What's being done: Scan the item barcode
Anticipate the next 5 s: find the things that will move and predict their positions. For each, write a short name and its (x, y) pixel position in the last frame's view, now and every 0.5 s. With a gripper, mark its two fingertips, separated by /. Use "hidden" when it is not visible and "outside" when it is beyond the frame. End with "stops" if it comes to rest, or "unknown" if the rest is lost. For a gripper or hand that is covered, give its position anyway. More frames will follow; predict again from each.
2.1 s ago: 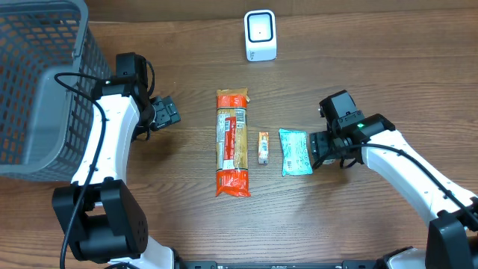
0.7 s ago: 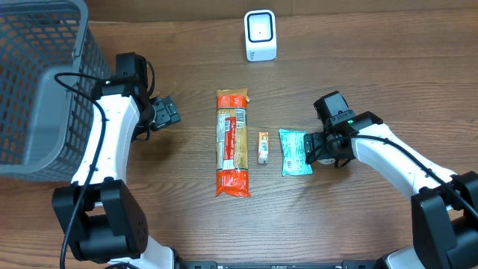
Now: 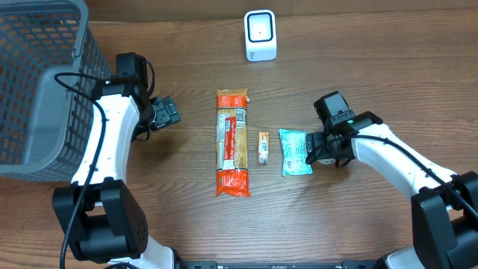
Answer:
robot's right gripper: (314, 152)/(344, 148) (313, 150)/(343, 146) (315, 153)/(344, 149) (316, 153)/(345, 150) (317, 153)/(342, 153) (315, 154)/(343, 149) (314, 151)/(342, 147) (317, 151)/(339, 148) (317, 136)/(341, 133) (313, 124)/(338, 121) (311, 113)/(337, 111)

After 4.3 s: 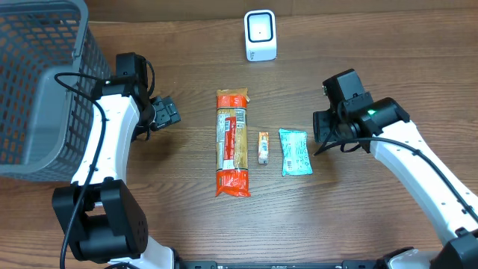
white jar with green lid: hidden hidden hidden (289, 22) hidden hidden (264, 3) stops
robot's right gripper: (318, 129)/(343, 126) (310, 122)/(335, 120) (304, 90)/(331, 88) (270, 32)/(294, 29) outside outside (254, 3)/(274, 3) (255, 3)/(274, 3) (254, 7)/(273, 8) (253, 10)/(272, 11) (253, 11)/(273, 12)

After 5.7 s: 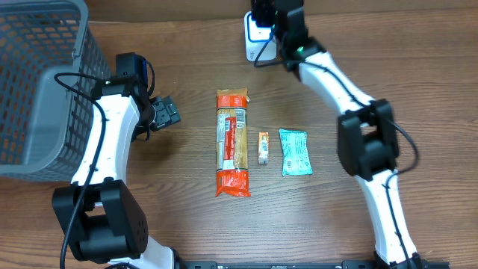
teal packet: (296, 152) (296, 152) (296, 152) (296, 152) (296, 152) (296, 152) (296, 152) (296, 152) (298, 151) (303, 150) (313, 146)
robot's right gripper: outside (355, 35)/(379, 41) (401, 114)/(421, 126) (397, 112)/(426, 129) (368, 74)/(403, 86) (292, 111)/(324, 111) (286, 142)/(318, 136) (291, 137)/(305, 135) (294, 136)/(303, 134) (300, 143)/(308, 141) (326, 137)/(335, 137)

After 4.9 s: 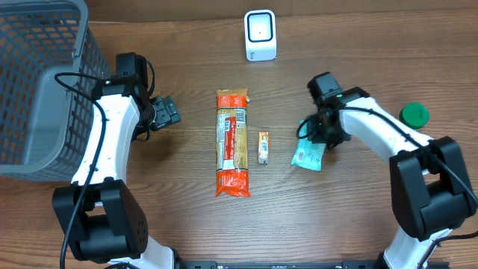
robot's right gripper: (320, 138)/(329, 137) (315, 124)/(324, 125) (307, 139)/(314, 139) (300, 145)/(301, 145) (301, 140)/(301, 140) (297, 156)/(297, 156) (299, 163)/(299, 163) (303, 151)/(303, 151) (316, 154)/(316, 154) (313, 151)/(313, 151) (312, 154)/(312, 154)

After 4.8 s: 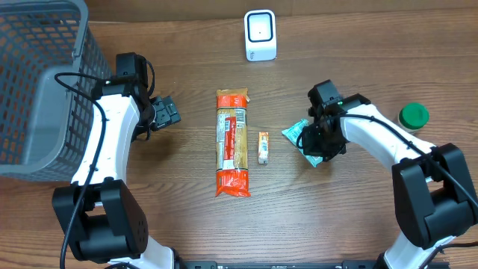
robot's right gripper: (312, 154)/(312, 154) (315, 159)/(315, 159) (317, 149)/(317, 149) (316, 158)/(316, 158) (314, 148)/(317, 148) (321, 151)/(323, 151) (321, 153)/(321, 153) (320, 158)/(320, 158) (319, 161)/(319, 161) (313, 148)/(315, 148) (310, 124)/(312, 124)

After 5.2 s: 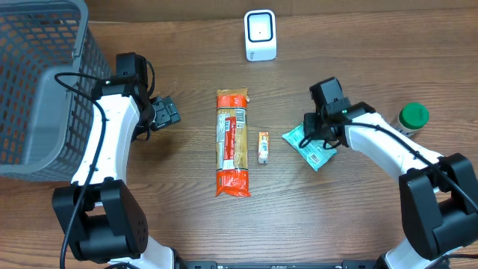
teal packet: (309, 146) (309, 149) (309, 150) (309, 150) (308, 161) (308, 163) (307, 163) (307, 163) (309, 165) (311, 166) (314, 136)
robot's right gripper: (315, 129)/(318, 129) (342, 163)/(342, 163) (315, 120)/(321, 121) (306, 125)/(311, 125) (323, 143)/(326, 143) (321, 143)/(340, 143) (319, 156)/(334, 155) (319, 157)/(331, 155) (319, 158)/(331, 157) (325, 160)/(326, 160) (334, 130)/(334, 130)

